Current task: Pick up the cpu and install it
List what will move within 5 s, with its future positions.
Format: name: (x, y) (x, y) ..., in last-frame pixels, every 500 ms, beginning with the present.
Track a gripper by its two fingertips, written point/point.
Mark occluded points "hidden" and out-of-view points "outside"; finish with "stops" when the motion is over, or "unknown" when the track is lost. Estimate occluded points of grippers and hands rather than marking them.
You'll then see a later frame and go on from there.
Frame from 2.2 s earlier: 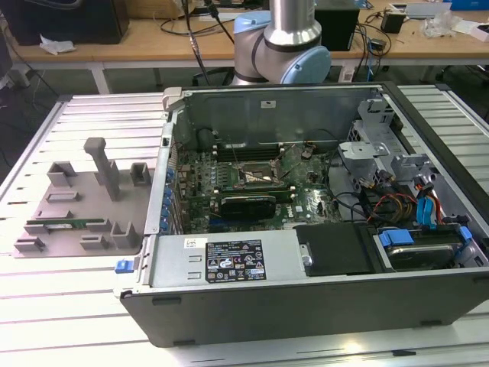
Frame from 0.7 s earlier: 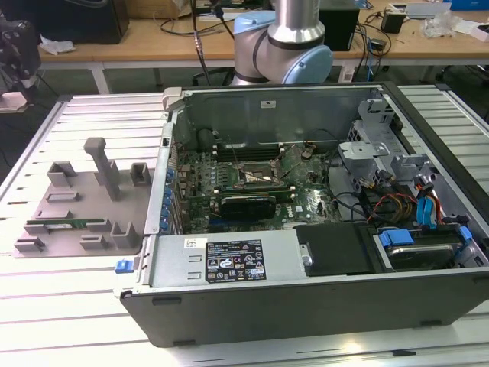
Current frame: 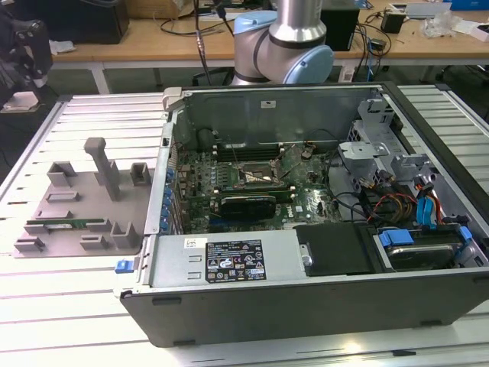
silver CPU chip: (21, 102) (30, 101) (39, 101) (49, 101) (60, 100) (71, 100) (81, 99) (92, 99) (104, 98) (116, 98) (128, 97)
gripper: (44, 98)/(11, 100) (54, 98)/(21, 100) (63, 98)/(30, 99) (74, 98)/(41, 99) (84, 97)/(52, 99) (93, 97)/(60, 99) (103, 97)/(71, 98) (115, 97)/(83, 98) (125, 97)/(93, 98) (138, 97)/(106, 98) (150, 96)/(118, 98)

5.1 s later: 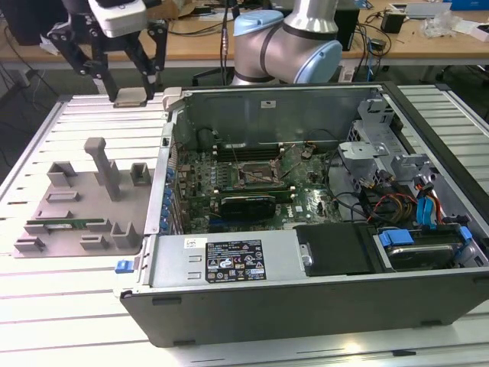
silver CPU chip: (131, 97) (142, 97) (151, 96) (163, 95) (177, 95) (192, 94) (208, 94) (224, 93) (237, 93) (247, 93) (251, 93)
gripper: (152, 96)/(120, 98) (163, 96)/(131, 97) (172, 96)/(140, 97) (182, 96)/(150, 97) (195, 95)/(164, 97) (210, 95)/(178, 96) (227, 95)/(196, 96) (243, 95)/(212, 96) (254, 94)/(224, 96) (266, 94)/(236, 96) (268, 94)/(238, 96)

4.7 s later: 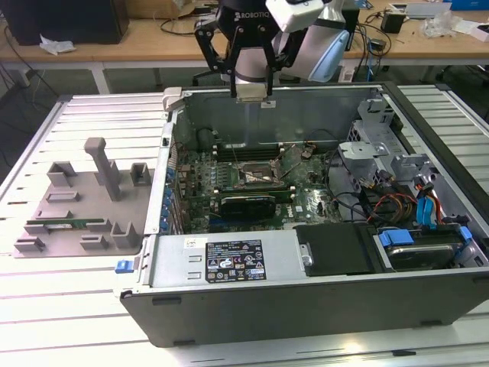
silver CPU chip: (251, 93) (251, 94) (251, 98) (251, 103) (251, 110) (251, 116) (250, 122) (250, 128) (250, 133) (250, 138) (249, 140)
gripper: (268, 94)/(238, 96) (268, 95)/(238, 96) (268, 101)/(238, 102) (267, 106)/(238, 108) (266, 113)/(238, 114) (266, 118)/(238, 120) (266, 123)/(238, 125) (265, 130)/(238, 131) (265, 135)/(238, 136) (264, 140)/(238, 141) (264, 142)/(238, 143)

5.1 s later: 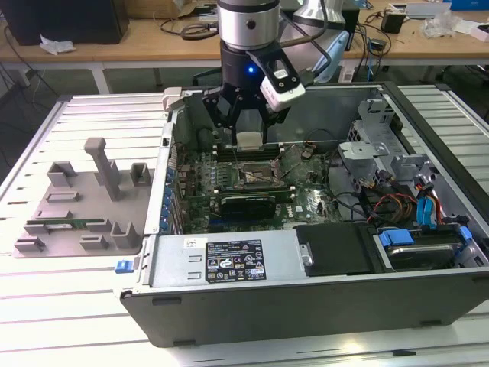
silver CPU chip: (249, 141) (249, 142) (250, 144) (252, 147) (253, 149) (255, 151) stops
gripper: (263, 142)/(238, 143) (263, 142)/(238, 144) (263, 146)/(239, 147) (264, 148)/(240, 149) (266, 150)/(243, 151) (267, 152)/(244, 153) (270, 154)/(247, 155) stops

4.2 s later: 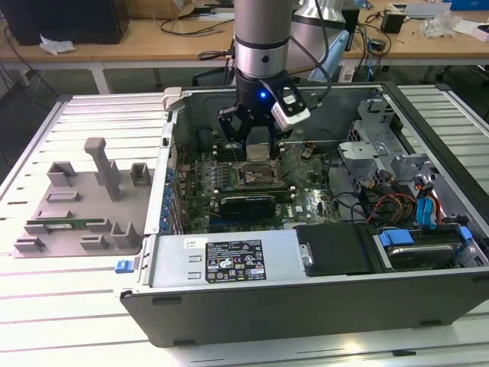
gripper: (270, 154)/(247, 155) (270, 154)/(247, 155) (270, 155)/(247, 154) (271, 156)/(248, 153) (271, 157)/(249, 153) (271, 158)/(250, 152) (271, 159)/(250, 152) (271, 160)/(251, 151) stops

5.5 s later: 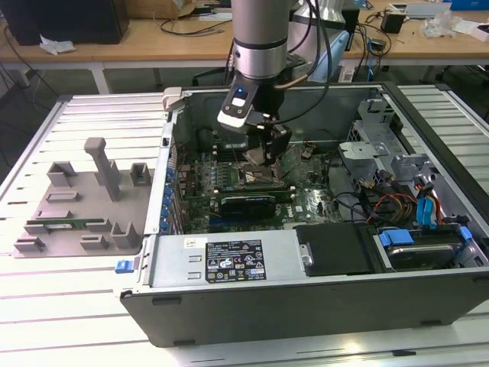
silver CPU chip: (257, 156) (257, 157) (257, 158) (258, 159) (258, 161) (258, 162) (258, 164) (258, 165) (258, 167) stops
gripper: (268, 165)/(256, 151) (267, 167)/(258, 152) (266, 168)/(259, 153) (265, 170)/(260, 155) (264, 172)/(260, 156) (263, 173)/(259, 157) (262, 174)/(258, 159) (261, 176)/(258, 161) (261, 177)/(258, 162) stops

